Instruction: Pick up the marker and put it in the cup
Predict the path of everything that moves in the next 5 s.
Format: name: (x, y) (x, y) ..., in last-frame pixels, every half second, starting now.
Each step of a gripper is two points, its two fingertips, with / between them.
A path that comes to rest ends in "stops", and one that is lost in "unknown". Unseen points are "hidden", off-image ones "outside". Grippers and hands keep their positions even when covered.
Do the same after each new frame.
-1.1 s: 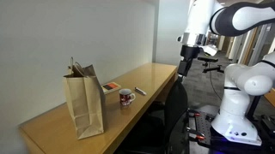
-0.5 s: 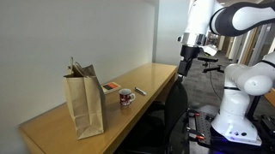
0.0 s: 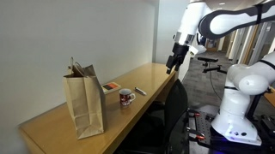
black and white marker: (140, 91) (140, 91) (140, 91) (140, 91) (140, 91) (140, 91) (140, 91) (140, 91) (140, 91) (138, 89) (132, 85)
gripper: (175, 71)/(168, 73) (161, 72)/(154, 74) (150, 79)/(143, 82) (146, 86)/(139, 88) (145, 87)/(139, 90) (147, 88)/(140, 91) (146, 89)/(139, 92) (141, 89)/(136, 91) (139, 90)/(137, 90) (135, 88)/(133, 89) (128, 80)/(127, 81)

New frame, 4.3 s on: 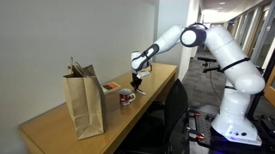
black and white marker: (140, 91) (134, 87) (128, 82) (123, 81) (119, 82) (120, 83) (123, 86) (123, 90) (123, 93) stops
gripper: (137, 90)/(136, 91) (129, 83)/(128, 83) (125, 77)/(124, 78) (119, 77)/(118, 78) (116, 78)/(114, 79) (116, 80)/(116, 81) (118, 82)/(118, 83) (119, 83)/(119, 86) (123, 79)/(122, 83) (130, 78)/(127, 82) (138, 83)/(134, 85)

